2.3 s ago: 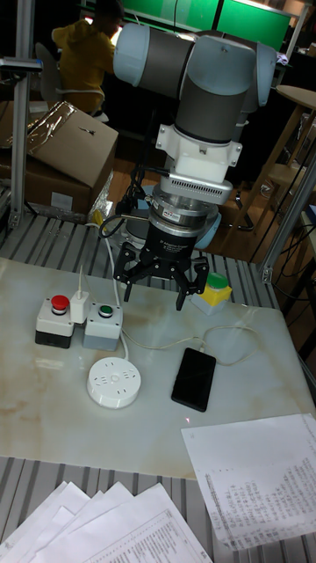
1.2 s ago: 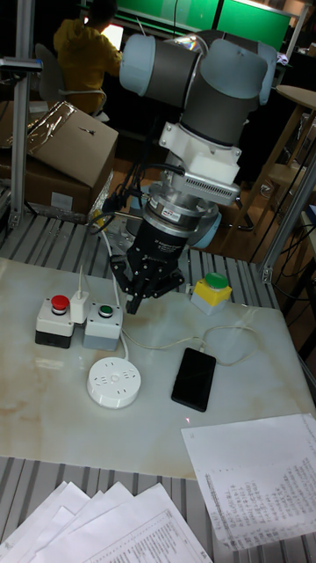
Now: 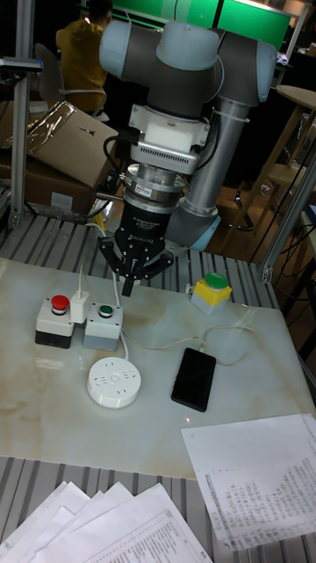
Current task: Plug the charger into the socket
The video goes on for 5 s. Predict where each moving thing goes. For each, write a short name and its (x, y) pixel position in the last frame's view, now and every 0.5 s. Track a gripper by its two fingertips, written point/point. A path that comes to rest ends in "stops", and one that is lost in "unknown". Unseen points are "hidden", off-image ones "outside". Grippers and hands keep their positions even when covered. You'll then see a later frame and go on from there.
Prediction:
black two-finger gripper: (124, 295)/(128, 296) (124, 299)/(129, 300) (123, 302)/(129, 303) (106, 300)/(120, 302) (79, 294)/(105, 298) (69, 295)/(97, 298) (66, 298)/(92, 301) (66, 301)/(92, 304) (67, 303)/(91, 305) (67, 303)/(91, 306) (68, 305)/(91, 307)

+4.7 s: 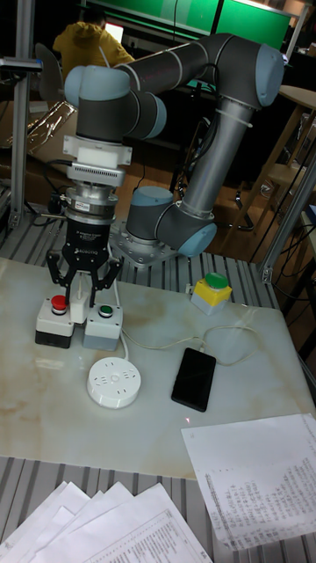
white charger plug: (80, 308) (80, 308) (80, 308) (80, 308) (81, 308) (81, 307) (93, 307) (105, 308) (116, 320) (128, 332) (132, 336)
black two-finger gripper: (67, 304)/(91, 307) (68, 306)/(91, 308) (69, 308)/(90, 309) (70, 308)/(90, 310) (71, 308)/(89, 310) (72, 307)/(90, 309) (85, 307)/(104, 309) (98, 308)/(118, 308) (111, 322)/(129, 321) (124, 336)/(141, 333) (129, 341)/(146, 338)

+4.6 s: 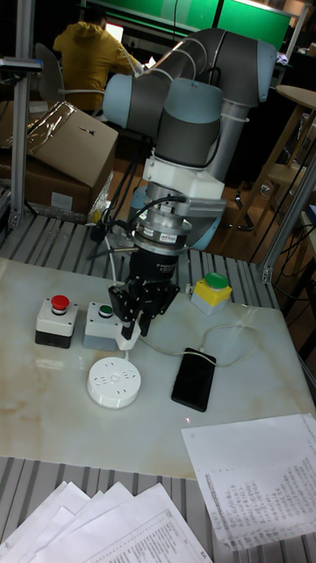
white charger plug: (130, 334) (132, 337) (131, 349) (130, 365) (128, 369) (126, 373) (126, 376) stops
black two-finger gripper: (126, 338)/(144, 335) (130, 341)/(147, 338) (129, 354)/(147, 350) (128, 369)/(147, 365) (128, 373)/(145, 368) (127, 377)/(144, 372) (127, 380)/(144, 375) stops

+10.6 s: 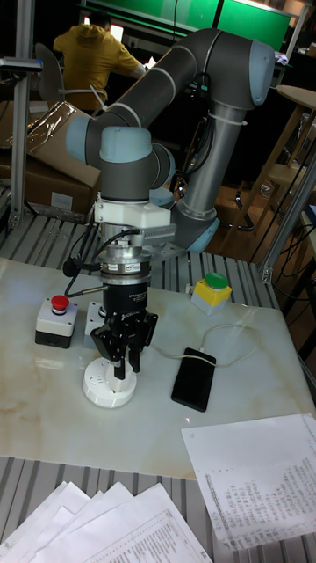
white charger plug: (120, 376) (120, 376) (113, 372) (111, 366) (109, 361) (111, 356) (114, 351) (116, 349) (111, 348) (106, 347) (108, 348)
black two-finger gripper: (119, 378)/(136, 372) (119, 378)/(136, 371) (112, 372)/(128, 366) (109, 366)/(126, 361) (107, 361)/(124, 356) (110, 357)/(127, 353) (113, 353)/(129, 349) (115, 350)/(131, 347) (110, 350)/(126, 346) (105, 350)/(121, 346) (105, 350)/(122, 346)

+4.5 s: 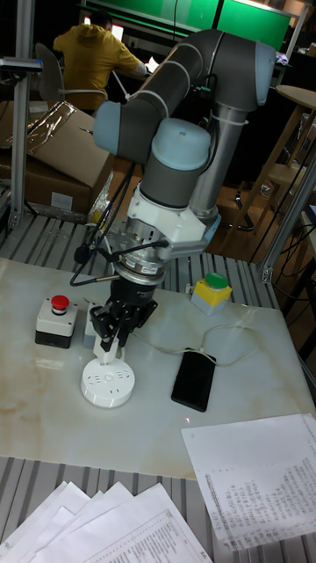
white charger plug: (106, 347) (108, 348) (109, 349) (106, 346) (105, 345) (104, 346) (103, 346) (100, 341) (96, 334) (93, 324) (98, 301)
black two-finger gripper: (105, 350)/(121, 346) (105, 350)/(122, 346) (105, 350)/(122, 346) (103, 347)/(120, 343) (102, 346)/(118, 342) (101, 347)/(117, 342) (100, 347)/(116, 342) (97, 342)/(113, 337) (93, 336)/(110, 331) (92, 326)/(108, 321) (98, 304)/(113, 298)

